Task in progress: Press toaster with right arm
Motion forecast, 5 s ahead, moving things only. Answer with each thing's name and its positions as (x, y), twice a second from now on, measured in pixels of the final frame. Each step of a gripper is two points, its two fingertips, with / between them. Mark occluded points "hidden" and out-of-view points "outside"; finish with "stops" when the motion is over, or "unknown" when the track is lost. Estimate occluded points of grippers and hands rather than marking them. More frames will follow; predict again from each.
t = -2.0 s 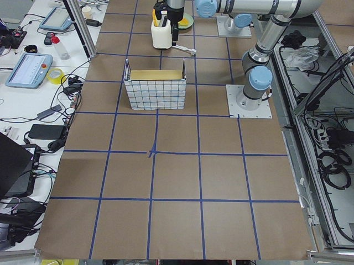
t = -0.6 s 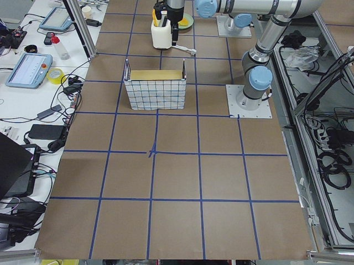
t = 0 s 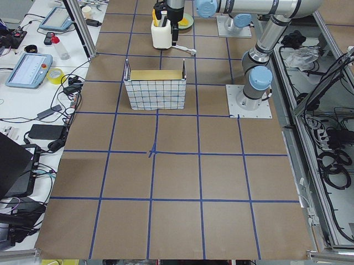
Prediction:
left gripper: outside outside outside outside outside outside (161, 8)/(163, 8) (161, 9)/(163, 9) (161, 12)/(163, 12) (161, 15)/(163, 15) (161, 16)/(163, 16)

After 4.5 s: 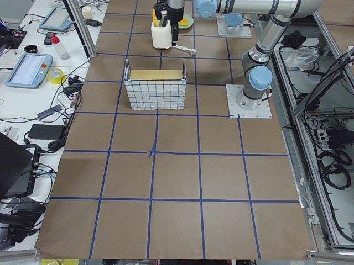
left gripper: (161, 15)/(163, 15) (161, 16)/(163, 16) (161, 16)/(163, 16) (161, 18)/(163, 18) (161, 20)/(163, 20) (161, 22)/(163, 22) (161, 25)/(163, 25) (161, 26)/(163, 26) (161, 25)/(163, 25) (161, 19)/(163, 19) (161, 15)/(163, 15)

